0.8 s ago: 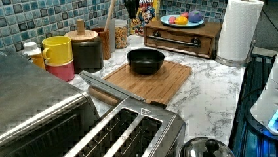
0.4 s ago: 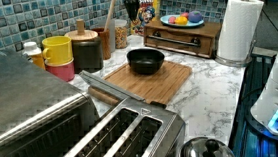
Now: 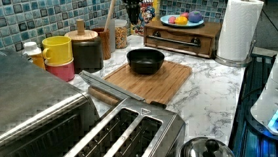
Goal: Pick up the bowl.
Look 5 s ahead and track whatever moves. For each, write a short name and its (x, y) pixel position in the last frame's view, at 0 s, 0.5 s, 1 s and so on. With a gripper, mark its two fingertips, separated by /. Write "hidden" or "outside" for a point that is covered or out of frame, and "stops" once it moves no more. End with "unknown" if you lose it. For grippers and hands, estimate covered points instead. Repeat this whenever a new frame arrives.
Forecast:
black bowl: (146, 61) (146, 61) (146, 61) (146, 61) (146, 61) (146, 60) (149, 59) (148, 60) (146, 61) (144, 60) (140, 58)
black robot gripper: (133, 24)/(136, 24) (147, 31)/(155, 30) (156, 32)/(167, 31) (159, 38)/(171, 36) (159, 51)/(169, 49) (161, 57)/(172, 57) (164, 58)/(169, 58) (164, 58)/(166, 58) (161, 58)/(164, 57) (160, 54)/(163, 54) (154, 49)/(156, 48)

